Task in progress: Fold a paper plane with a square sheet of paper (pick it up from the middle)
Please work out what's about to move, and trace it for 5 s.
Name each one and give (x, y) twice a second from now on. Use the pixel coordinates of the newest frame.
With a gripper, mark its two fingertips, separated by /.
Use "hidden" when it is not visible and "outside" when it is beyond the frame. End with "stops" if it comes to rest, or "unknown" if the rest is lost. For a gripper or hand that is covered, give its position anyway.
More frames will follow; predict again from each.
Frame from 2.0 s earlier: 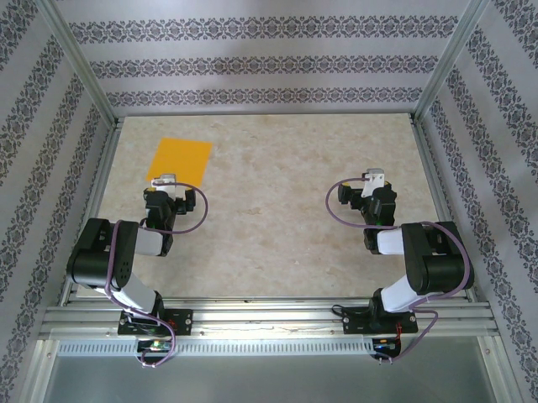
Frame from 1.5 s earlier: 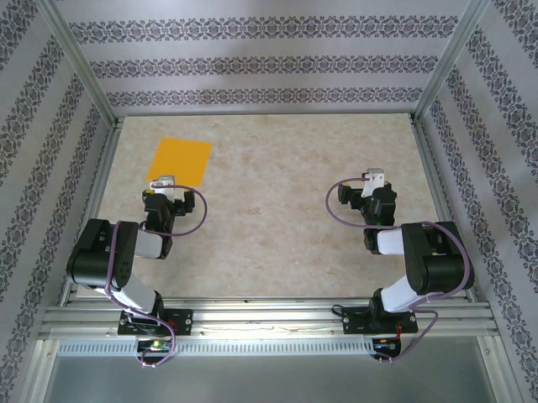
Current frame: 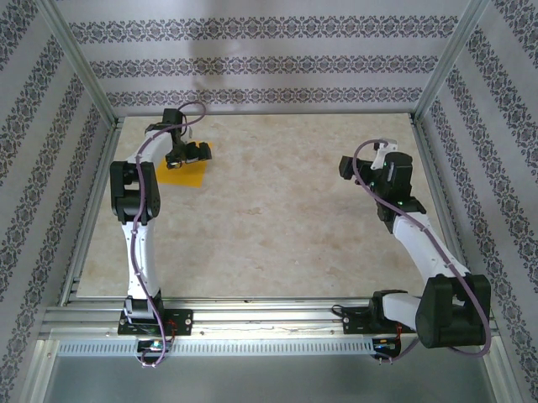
orange square paper sheet: (180, 161) (184, 165) (199, 188) (232, 211) (232, 212) (233, 212) (233, 212) (234, 213) (238, 216) stops
robot's left gripper: (182, 165)/(205, 159) (187, 170)/(209, 162) (202, 193)/(224, 182) (236, 212)/(258, 202) (214, 184)/(242, 182) (216, 199)/(240, 200) (222, 207)/(245, 212) (225, 217)/(247, 222) (228, 221)/(251, 222) (230, 208)/(255, 211) (227, 215)/(252, 218)
robot's right gripper: (347, 158)/(375, 163) (339, 167)/(355, 179) (308, 187)/(325, 196) (295, 197)/(317, 202) (293, 198)/(319, 197) (294, 197)/(321, 196) (292, 198)/(319, 198) (298, 202)/(324, 203) (310, 201)/(335, 207) (301, 204)/(325, 211) (297, 203)/(321, 210)

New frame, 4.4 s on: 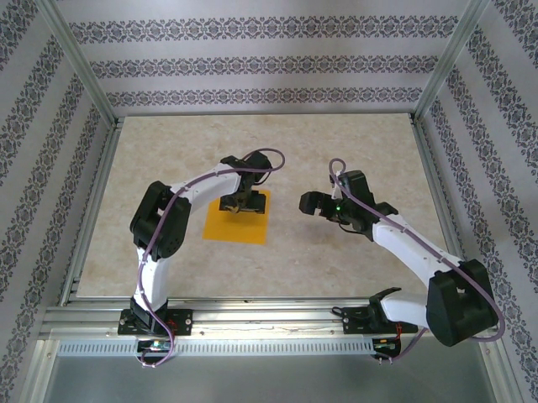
robot's left gripper: (230, 209)/(255, 211) (227, 215)/(252, 217) (226, 214)/(251, 217) (218, 211)/(244, 213) (218, 219)/(244, 221) (219, 218)/(244, 221) (229, 204)/(255, 207) (230, 209)/(254, 212) (230, 209)/(254, 212) (232, 210)/(251, 212) (235, 212)/(245, 213)
robot's right gripper: (303, 203)/(327, 210) (297, 203)/(321, 209) (297, 202)/(321, 209) (283, 206)/(307, 210) (283, 208)/(307, 212) (283, 208)/(307, 212) (284, 206)/(308, 210) (284, 207)/(309, 211) (285, 207)/(309, 211) (285, 206)/(309, 210) (290, 200)/(316, 205)

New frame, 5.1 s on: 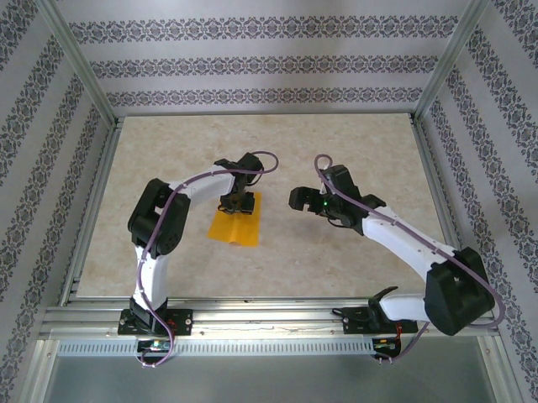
orange square paper sheet: (236, 217) (244, 213) (264, 210) (273, 213) (267, 223) (263, 225) stops
robot's left gripper: (235, 211)/(245, 212) (242, 203)/(251, 203) (262, 201)/(271, 200) (268, 209)/(276, 205) (258, 219)/(267, 215) (248, 222)/(262, 218) (240, 221)/(257, 217) stops
robot's right gripper: (294, 198)/(320, 204) (315, 196)/(340, 208) (317, 193)/(340, 206) (306, 191)/(326, 203) (287, 201)/(305, 208) (284, 203)/(301, 210) (282, 207)/(297, 213) (277, 219)/(278, 220) (267, 224)/(268, 224) (269, 229)/(269, 229) (267, 231)/(268, 231)

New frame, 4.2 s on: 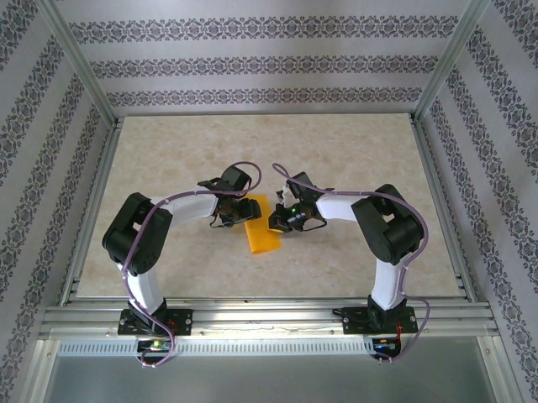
robot's right gripper: (269, 228)/(269, 228) (268, 232)/(268, 232) (267, 231)/(268, 231) (267, 230)/(268, 231) (264, 223)/(267, 225) (290, 213)/(293, 216) (290, 214)/(293, 217) (289, 216)/(292, 219) (278, 221)/(280, 222) (282, 219)/(284, 221) (282, 219)/(284, 221)

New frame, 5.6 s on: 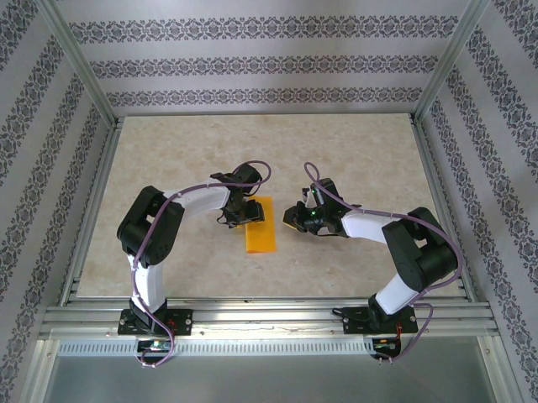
robot's left gripper: (241, 225)/(258, 222) (242, 225)/(258, 222) (241, 226)/(258, 222) (241, 226)/(258, 222) (241, 226)/(257, 223) (241, 226)/(257, 222) (241, 226)/(257, 222) (241, 226)/(257, 222) (241, 226)/(257, 223) (242, 224)/(260, 219) (258, 215)/(260, 214)
robot's right gripper: (283, 220)/(285, 221) (283, 221)/(285, 222) (283, 221)/(285, 222) (283, 221)/(285, 222) (276, 221)/(277, 222) (289, 219)/(290, 219) (288, 219)/(290, 219) (270, 216)/(270, 217) (266, 225)/(266, 225) stops

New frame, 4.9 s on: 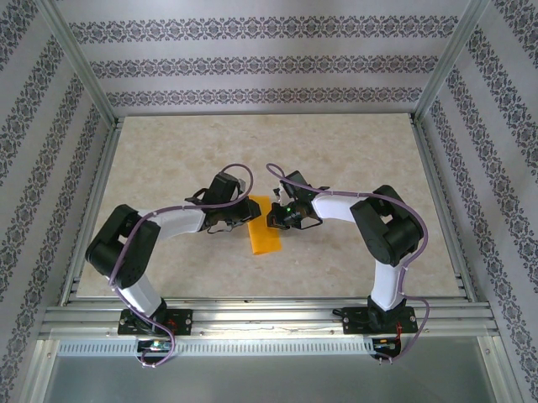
robot's left gripper: (256, 215)/(260, 213) (255, 223)/(256, 223) (253, 223)/(255, 222) (253, 235)/(253, 234) (251, 236)/(251, 235) (254, 243)/(254, 242) (253, 237)/(253, 237) (256, 249)/(256, 249) (254, 248)/(255, 247) (257, 252)/(258, 252) (251, 260)/(252, 259)

